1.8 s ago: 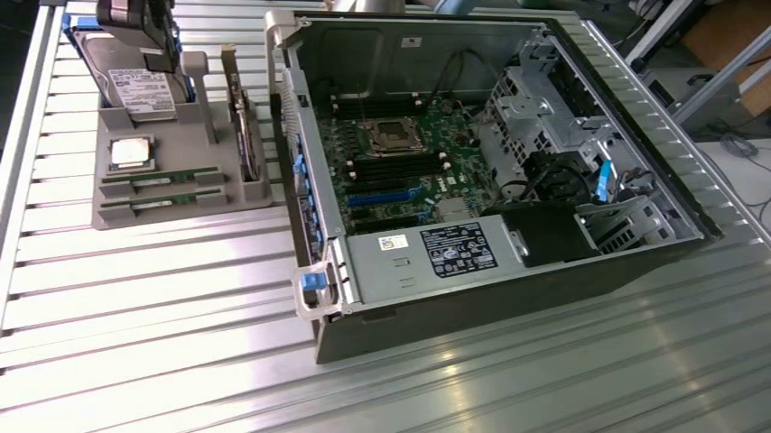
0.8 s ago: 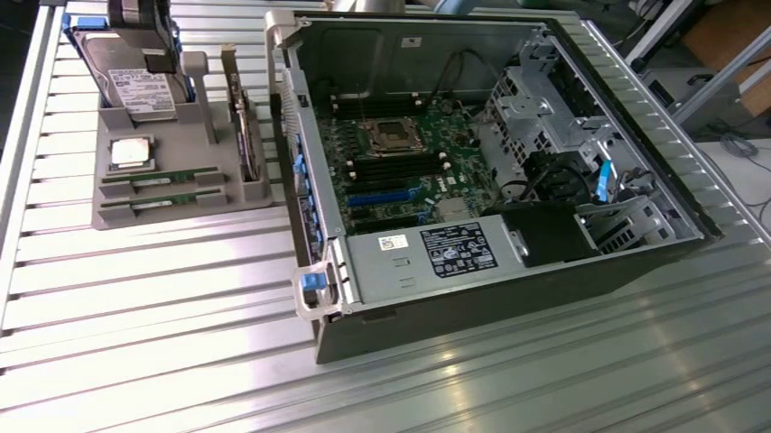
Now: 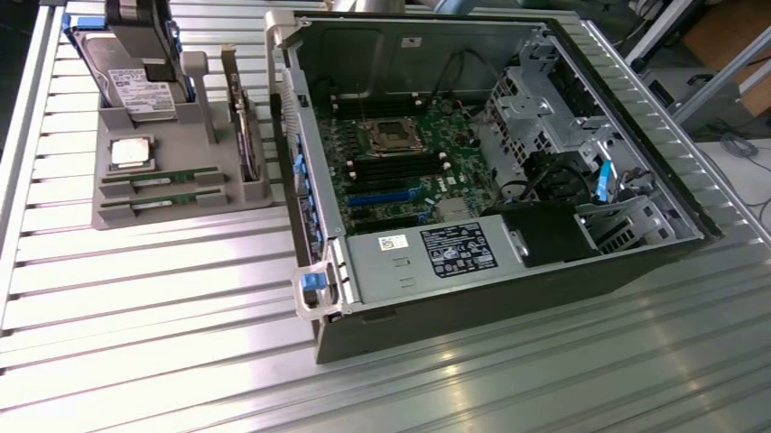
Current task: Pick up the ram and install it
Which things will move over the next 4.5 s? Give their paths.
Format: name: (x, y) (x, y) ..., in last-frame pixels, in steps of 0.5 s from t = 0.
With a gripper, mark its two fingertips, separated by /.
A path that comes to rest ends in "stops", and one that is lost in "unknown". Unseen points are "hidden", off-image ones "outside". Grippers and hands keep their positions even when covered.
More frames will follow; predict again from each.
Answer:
gripper: (166, 60)/(165, 75) (166, 59)/(165, 79) (165, 67)/(165, 87) (165, 73)/(164, 93) (165, 78)/(164, 98) (165, 82)/(165, 102) (165, 84)/(165, 104) (165, 86)/(165, 105) stops

